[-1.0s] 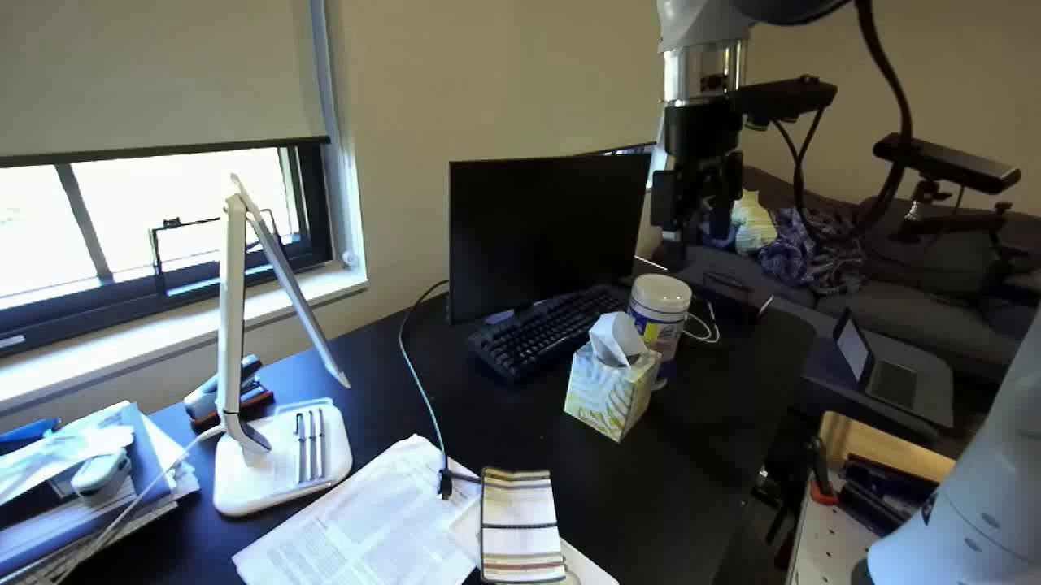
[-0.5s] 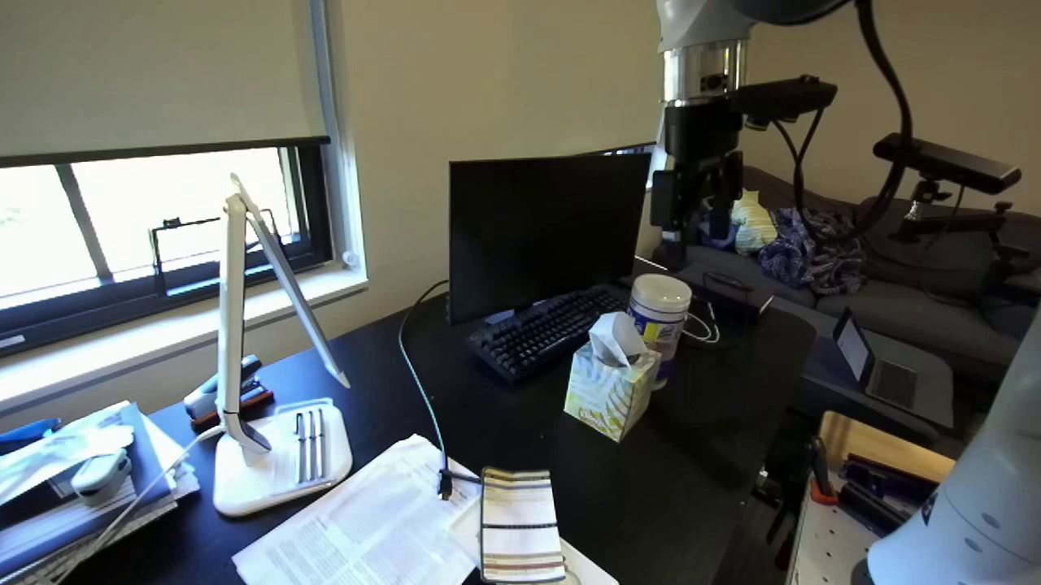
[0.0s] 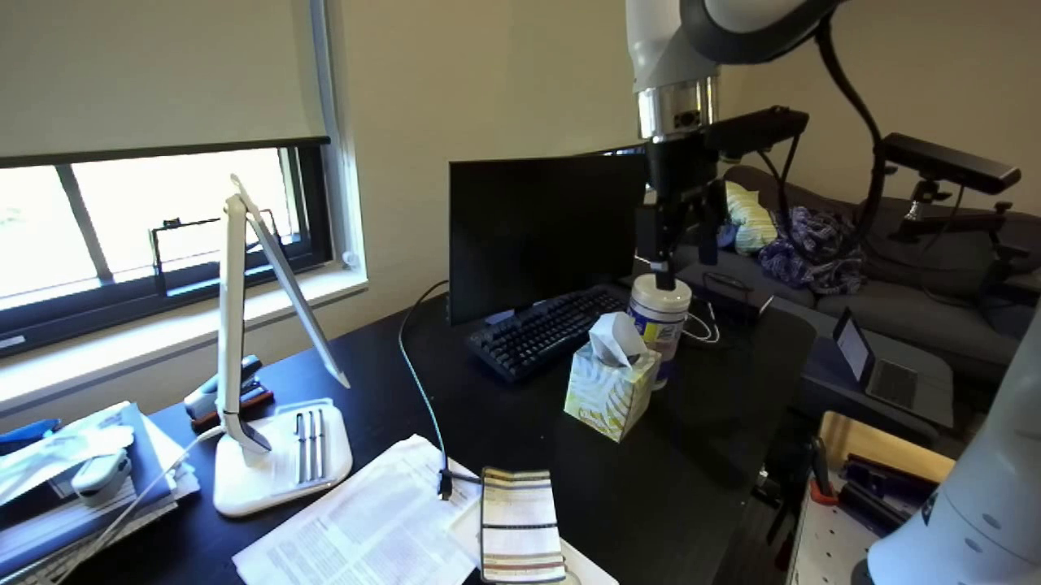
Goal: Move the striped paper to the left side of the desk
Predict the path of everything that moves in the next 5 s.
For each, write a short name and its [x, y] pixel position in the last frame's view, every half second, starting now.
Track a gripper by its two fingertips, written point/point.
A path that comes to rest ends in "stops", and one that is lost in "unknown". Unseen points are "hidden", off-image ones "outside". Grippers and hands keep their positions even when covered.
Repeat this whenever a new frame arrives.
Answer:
striped paper: [520, 526] [520, 526] [520, 526] [520, 526] [520, 526] [520, 526] [516, 530] [515, 518] [516, 501] [514, 484] [457, 487]
gripper: [707, 265]/[667, 289] [653, 336]/[606, 362] [638, 375]/[587, 405] [627, 385]/[576, 413] [594, 453]/[542, 478] [563, 484]/[509, 506] [545, 497]/[490, 515] [526, 509]/[488, 519] [514, 506]/[504, 508] [510, 470]/[509, 471] [462, 432]/[461, 432]

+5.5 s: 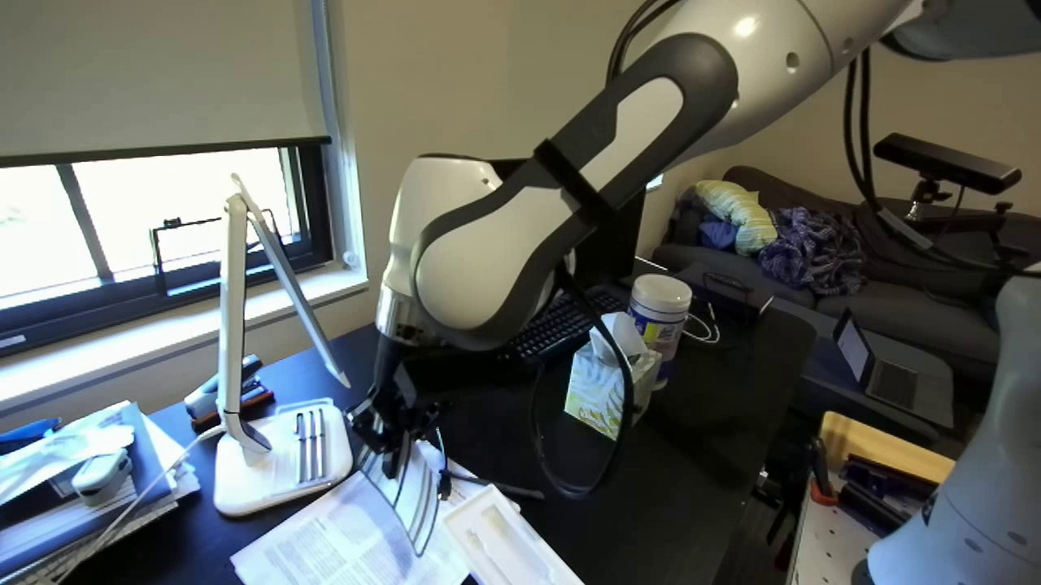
striped paper: [403, 489] [392, 520] [368, 541] [351, 546] [334, 550] [320, 554] [331, 559] [340, 562] stops
gripper: [394, 470]/[392, 470] [385, 501]/[384, 501] [360, 519]/[358, 519] [303, 556]/[301, 557] [292, 541]/[290, 542] [337, 520]/[304, 539] [383, 523]/[326, 573] [375, 478]/[314, 529] [424, 414]/[370, 463] [484, 374]/[427, 397] [556, 345]/[505, 366]

